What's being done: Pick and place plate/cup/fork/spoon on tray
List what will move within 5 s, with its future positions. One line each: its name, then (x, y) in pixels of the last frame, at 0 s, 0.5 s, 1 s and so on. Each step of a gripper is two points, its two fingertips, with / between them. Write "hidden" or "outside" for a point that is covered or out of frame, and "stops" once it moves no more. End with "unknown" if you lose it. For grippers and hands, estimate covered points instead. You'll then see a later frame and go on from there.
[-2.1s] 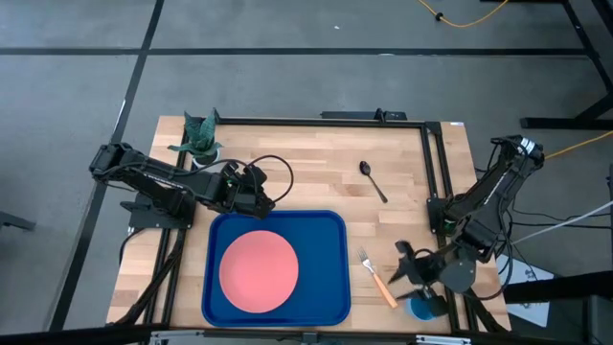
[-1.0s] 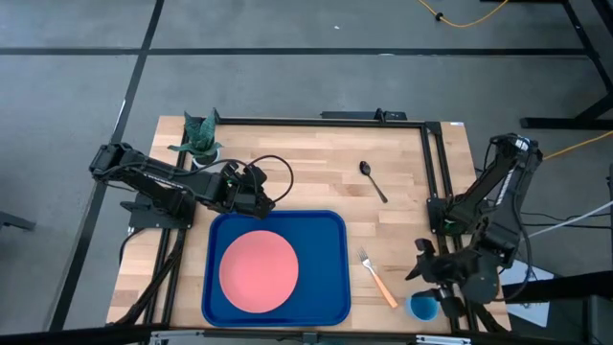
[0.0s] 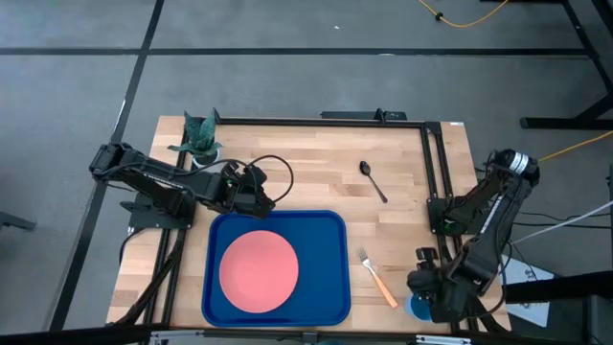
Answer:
light blue cup: (421, 306) (421, 306) (420, 305) (417, 304) (376, 265) (338, 236) (324, 236) stops
robot's right gripper: (420, 298)/(417, 282) (418, 303)/(415, 288) (414, 302)/(413, 289) (412, 293)/(412, 292) (384, 253)/(384, 253) (340, 222)/(340, 222) (325, 224)/(325, 224) (324, 233)/(325, 230) (323, 231)/(325, 228) (322, 230)/(325, 223) (353, 223)/(358, 216)

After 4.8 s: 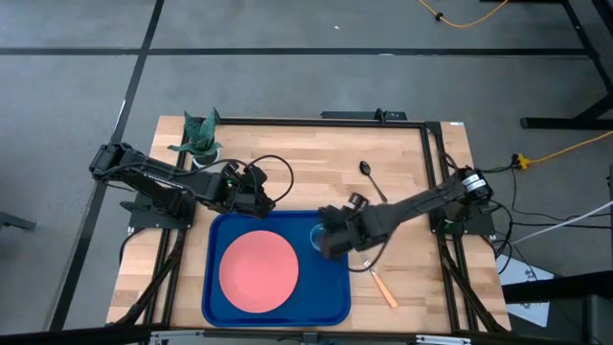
dark metal spoon: (373, 181) (373, 181) (373, 181) (373, 181) hidden hidden hidden hidden hidden (344, 224) (329, 261)
robot's right gripper: (332, 226)/(336, 218) (365, 232)/(370, 226) (367, 225)/(373, 219) (380, 207)/(386, 203) (378, 186)/(384, 183) (372, 181)/(377, 177) (369, 184)/(375, 181) (370, 184)/(371, 184) (359, 187)/(359, 187) (348, 217)/(348, 217) (331, 263)/(331, 263)

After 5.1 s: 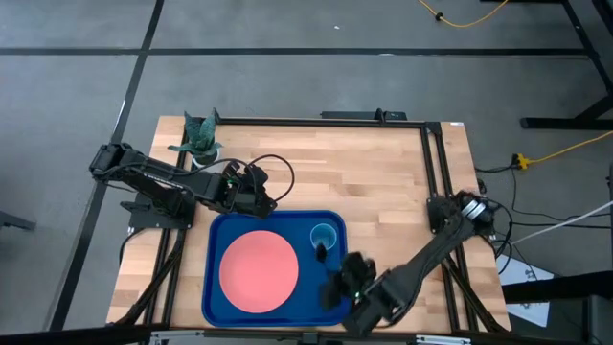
dark metal spoon: (326, 270) (331, 289) hidden hidden hidden (329, 286) stops
robot's right gripper: (328, 272)/(328, 272) (330, 292)/(330, 292) (326, 281)/(326, 281) (328, 284)/(329, 284) (329, 285)/(332, 285) (359, 284)/(362, 283) (371, 288)/(374, 287) (376, 279)/(379, 278) (376, 283)/(380, 282) (376, 286)/(383, 283) (371, 293)/(374, 292)

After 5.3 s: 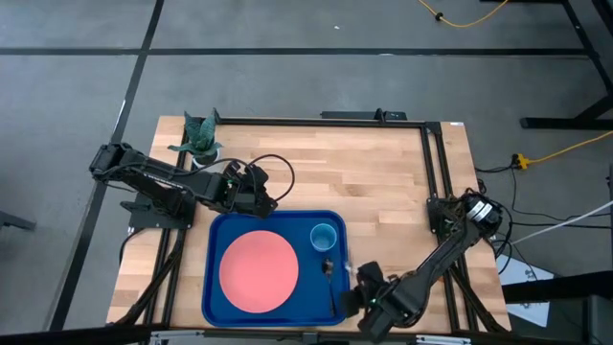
fork with orange handle: (366, 289) (328, 285) (312, 283) stops
robot's right gripper: (355, 291)/(358, 290) (314, 299)/(317, 298) (306, 287)/(309, 287) (311, 292)/(316, 292) (311, 292)/(317, 292) (310, 291)/(318, 290) (309, 323)/(314, 314) outside (314, 343)/(309, 333) (342, 290)/(339, 282) (357, 269)/(353, 261)

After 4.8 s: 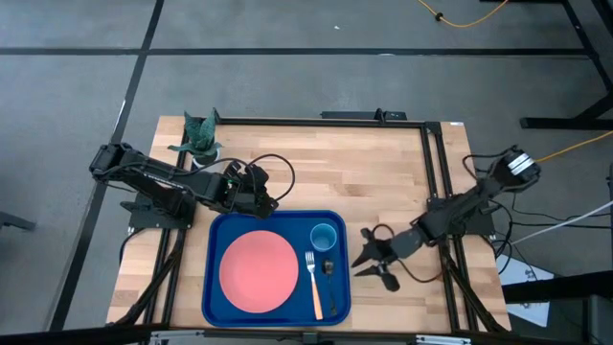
robot's left gripper: (267, 180)/(267, 180) (267, 180)/(267, 180) (268, 180)/(268, 180) (268, 180)/(268, 180) (268, 180)/(268, 180) (268, 180)/(268, 180) (268, 180)/(268, 180) (268, 166)/(268, 166) (256, 163)/(257, 163) (243, 196)/(243, 197) (243, 200)/(243, 202)
robot's right gripper: (354, 276)/(351, 268) (362, 253)/(359, 245) (368, 233)/(365, 225) (374, 214)/(373, 206) (383, 213)/(381, 205) stops

